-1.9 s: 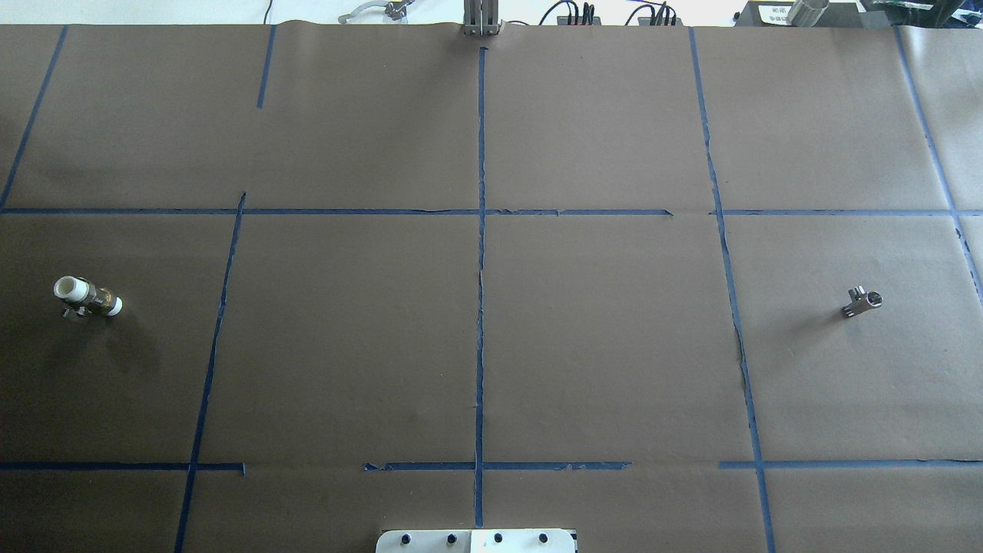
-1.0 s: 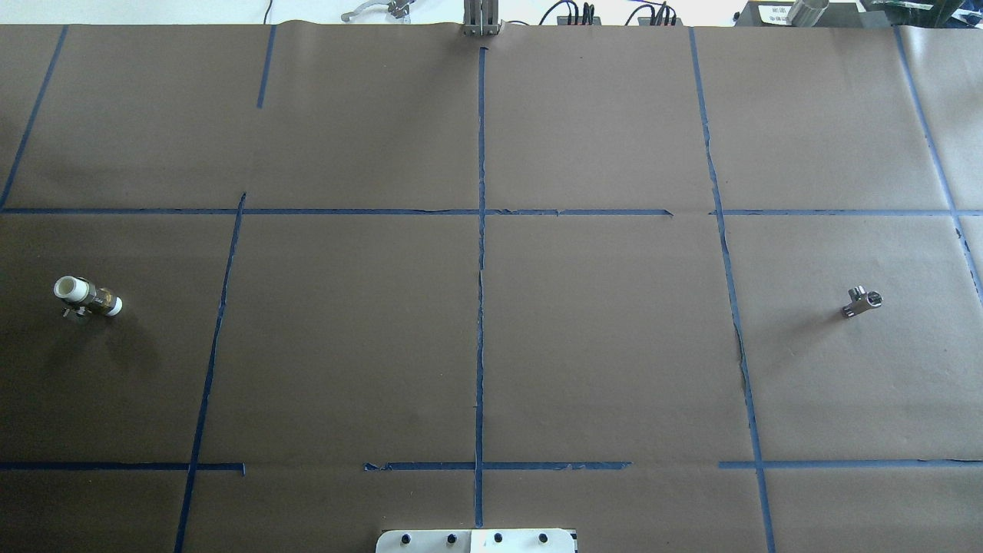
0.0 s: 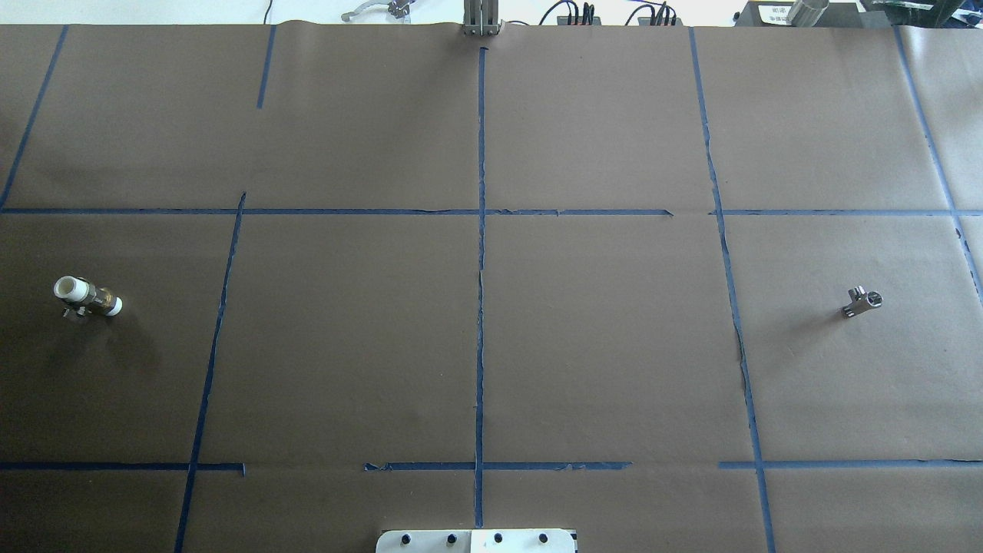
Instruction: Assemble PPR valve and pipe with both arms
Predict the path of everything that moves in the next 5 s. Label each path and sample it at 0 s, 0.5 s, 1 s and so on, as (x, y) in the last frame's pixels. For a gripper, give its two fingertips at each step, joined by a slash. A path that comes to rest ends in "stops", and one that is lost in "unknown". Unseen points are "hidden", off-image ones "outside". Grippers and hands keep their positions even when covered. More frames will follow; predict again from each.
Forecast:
white and brass PPR valve: (88, 298) (88, 298) (88, 298) (88, 298) (88, 298) (88, 298) (88, 298) (88, 298) (102, 284) (225, 260) (370, 281)
robot's left gripper: outside outside outside/(35, 291) (26, 296)/(86, 300) (39, 295)/(95, 299) (48, 294)/(94, 298) (52, 291)/(97, 295) (64, 293)/(89, 296) (84, 275)/(106, 277) (193, 240)/(216, 242) (353, 271)/(377, 272)

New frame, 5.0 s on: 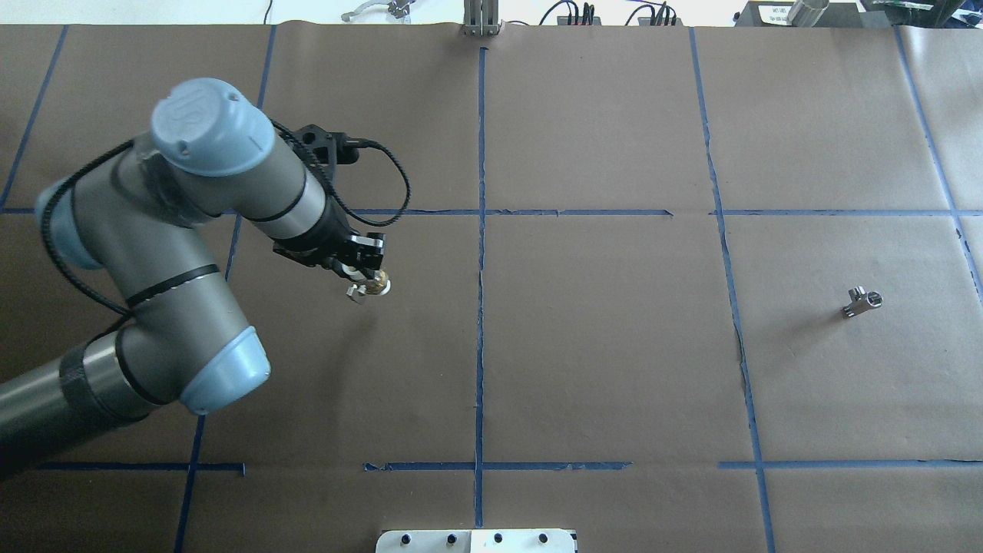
white and brass PPR valve: (366, 281) (433, 286) (471, 293) (477, 297) stops
robot's left gripper: (345, 269)/(368, 270) (443, 278)/(467, 279) (468, 287)/(491, 288) (467, 290)/(491, 290) (466, 292)/(489, 293) (470, 302)/(493, 303) (460, 303)/(507, 305) (458, 300)/(514, 302) (447, 293)/(507, 294) (381, 306)/(443, 307) (362, 310)/(424, 311)
robot's right gripper: outside outside outside outside outside outside outside outside outside (915, 298)/(965, 289) (845, 289)/(895, 277)

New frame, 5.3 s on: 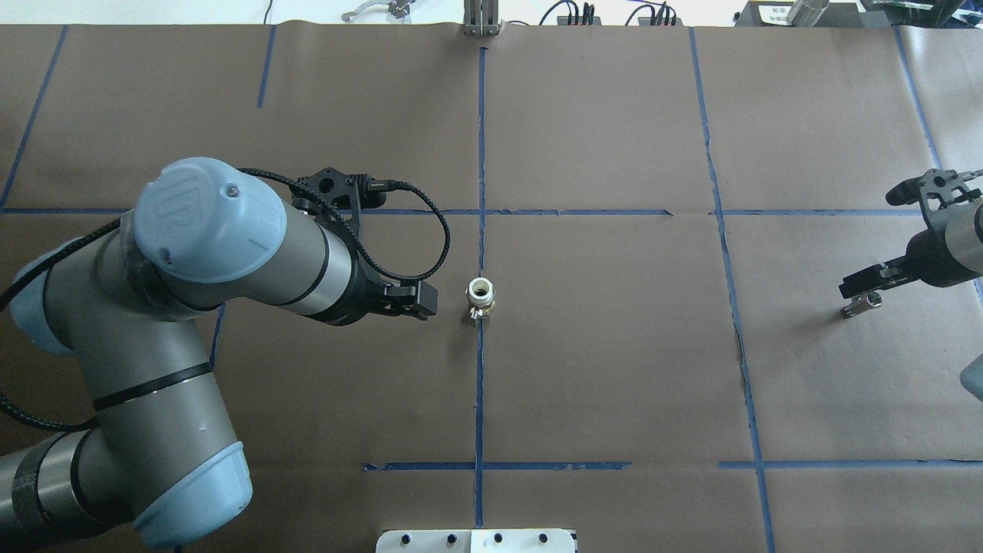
metal tee pipe fitting: (862, 301) (862, 301) (854, 298) (810, 291) (672, 289) (541, 270) (490, 262) (485, 275) (481, 286) stops
robot's left gripper: (361, 311)/(424, 311) (361, 311)/(424, 311) (361, 310)/(423, 310) (360, 309)/(423, 309) (344, 313)/(407, 313) (312, 325)/(374, 325) (291, 338)/(355, 338) (284, 337)/(351, 337) stops
robot's right gripper: (836, 300)/(886, 287) (835, 310)/(882, 298) (845, 306)/(860, 302) (795, 296)/(811, 293) (638, 293)/(656, 295) (524, 274)/(544, 279) (467, 257)/(487, 265) (469, 271)/(488, 279) (469, 281)/(488, 288) stops

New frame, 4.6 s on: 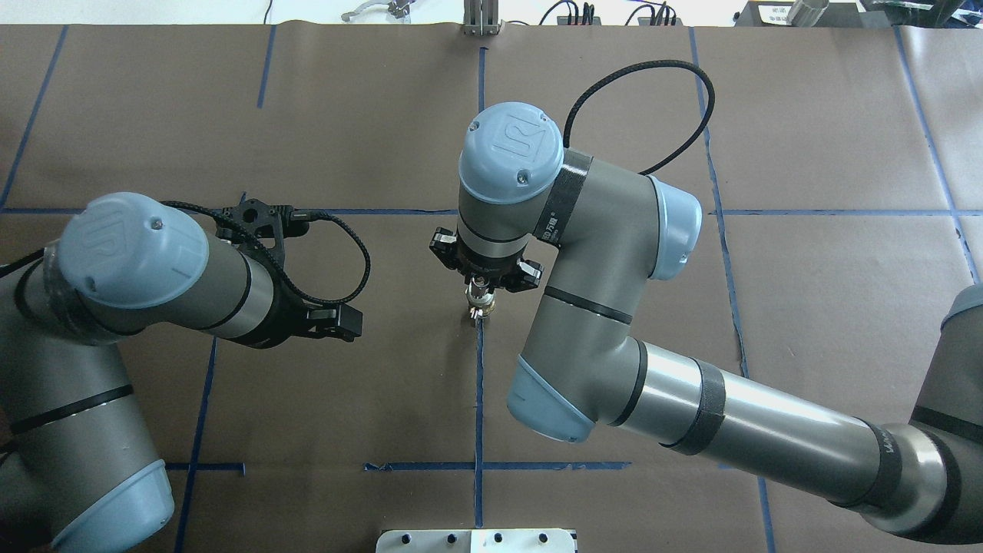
robot's left gripper: (284, 334)/(350, 333) (284, 333)/(351, 333) (284, 333)/(351, 333) (284, 333)/(351, 333) (284, 333)/(351, 333) (284, 334)/(351, 333) (259, 345)/(326, 342) (173, 356)/(240, 366) (62, 332)/(129, 353) outside/(12, 318) outside
robot's right gripper: (468, 283)/(487, 290) (469, 280)/(488, 287) (472, 281)/(491, 288) (473, 285)/(491, 292) (466, 284)/(493, 294) (460, 280)/(494, 293) (514, 264)/(579, 288) (700, 259)/(768, 271) (908, 254)/(977, 252) outside outside

